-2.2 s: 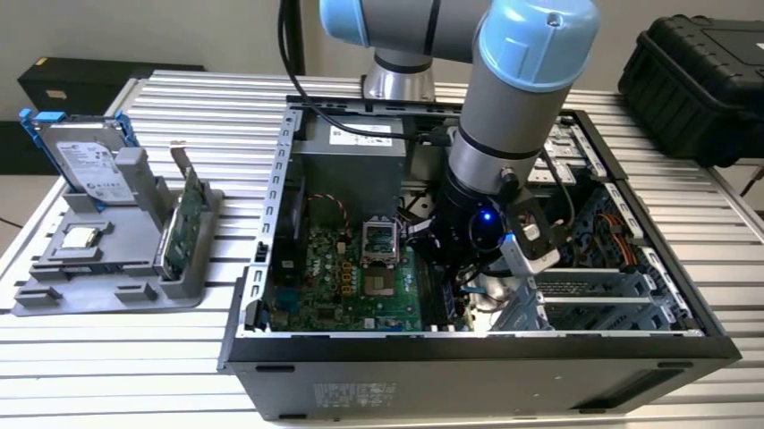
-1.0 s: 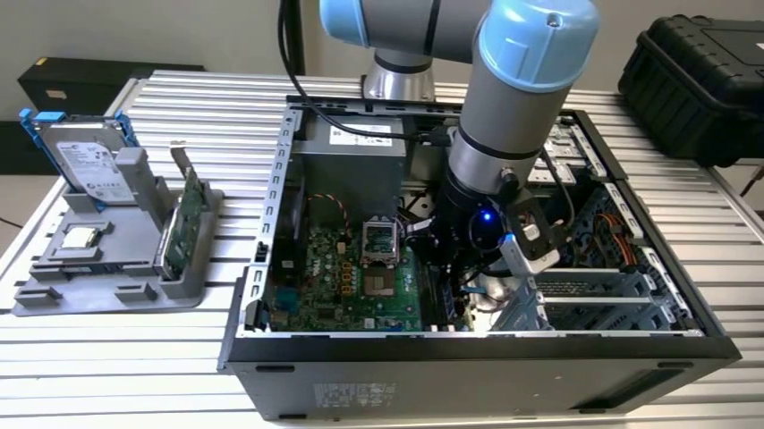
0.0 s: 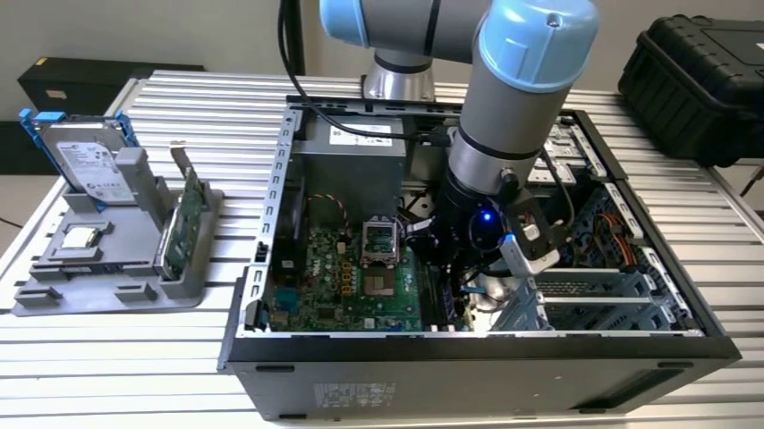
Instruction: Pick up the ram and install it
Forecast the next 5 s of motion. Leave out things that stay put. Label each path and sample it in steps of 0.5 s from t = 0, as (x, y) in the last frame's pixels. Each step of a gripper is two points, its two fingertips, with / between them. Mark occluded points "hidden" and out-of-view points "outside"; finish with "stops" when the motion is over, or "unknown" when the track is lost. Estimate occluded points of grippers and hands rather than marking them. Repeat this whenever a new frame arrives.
gripper: (481, 275)/(414, 273) (484, 268)/(416, 267) (489, 259)/(419, 257) (489, 258)/(419, 256) (452, 264)/(452, 264) stops

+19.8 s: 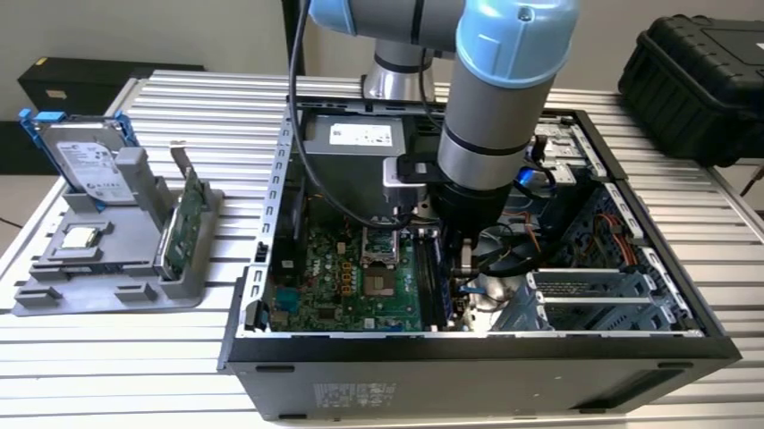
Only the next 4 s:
gripper: (446, 274)/(446, 274) (445, 275)/(445, 275) (445, 275)/(445, 275) (445, 275)/(445, 275) (447, 269)/(447, 269) (451, 260)/(451, 260) (455, 249)/(455, 249) (459, 238)/(459, 238) (460, 237)/(460, 237)

